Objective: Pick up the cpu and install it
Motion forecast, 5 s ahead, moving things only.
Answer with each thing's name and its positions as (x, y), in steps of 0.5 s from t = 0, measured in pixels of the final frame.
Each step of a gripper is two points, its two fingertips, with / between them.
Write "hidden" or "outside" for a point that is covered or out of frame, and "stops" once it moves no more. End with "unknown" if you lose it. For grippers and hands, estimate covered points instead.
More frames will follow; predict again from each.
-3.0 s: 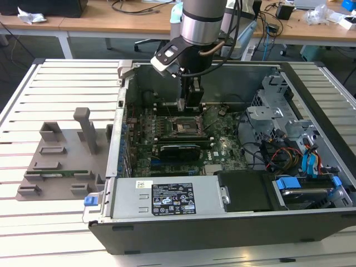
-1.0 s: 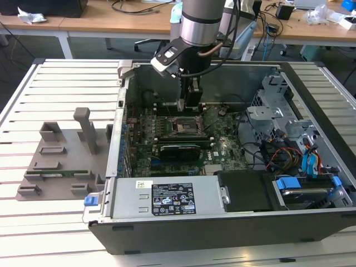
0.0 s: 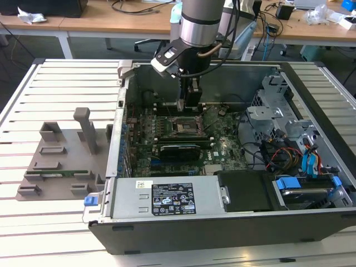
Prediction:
square silver CPU: (186, 107) (186, 108) (186, 109) (186, 110) (186, 111) (186, 115) (186, 119) (186, 123) stops
gripper: (186, 113)/(184, 101) (186, 111)/(184, 100) (187, 113)/(184, 102) (187, 117)/(185, 105) (187, 117)/(185, 106) (187, 124)/(184, 113) (186, 131)/(184, 120) stops

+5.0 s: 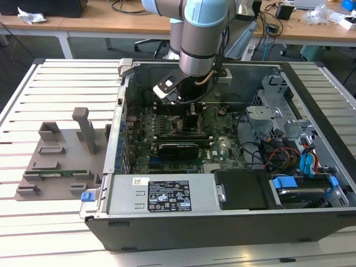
gripper: (186, 132)/(184, 119) (185, 132)/(183, 119) (185, 131)/(183, 119) (185, 131)/(183, 118) (185, 131)/(183, 119) (185, 131)/(183, 118) (185, 129)/(183, 116) (185, 126)/(183, 117) (184, 118)/(184, 118) (185, 114)/(185, 113) (185, 111)/(185, 111)

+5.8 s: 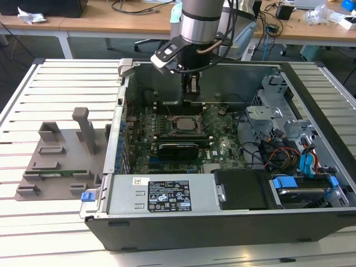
gripper: (185, 107)/(185, 107) (186, 103)/(186, 103) (186, 100)/(186, 100) (187, 97)/(186, 97) (187, 95)/(187, 95) (187, 92)/(187, 91) (187, 91)/(187, 91) (187, 91)/(187, 91) (187, 91)/(187, 91) (189, 91)/(189, 91) (194, 91)/(194, 91)

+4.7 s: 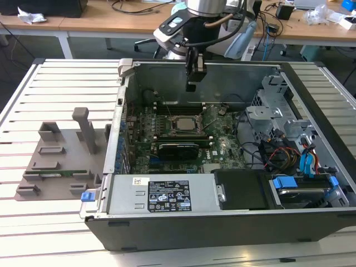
gripper: (191, 91)/(191, 91) (196, 91)/(196, 91) (201, 91)/(201, 91) (203, 91)/(203, 91) (205, 91)/(205, 91) (206, 91)/(206, 91) (208, 91)/(208, 91) (210, 91)/(210, 91) (211, 91)/(211, 91) stops

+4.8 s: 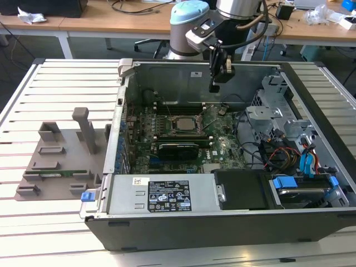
gripper: (213, 92)/(213, 92) (215, 93)/(215, 93) (217, 94)/(217, 94) (219, 96)/(219, 96) (220, 97)/(220, 97) (220, 97)/(220, 97) (221, 98)/(221, 98) (222, 99)/(222, 99) (223, 99)/(223, 99) stops

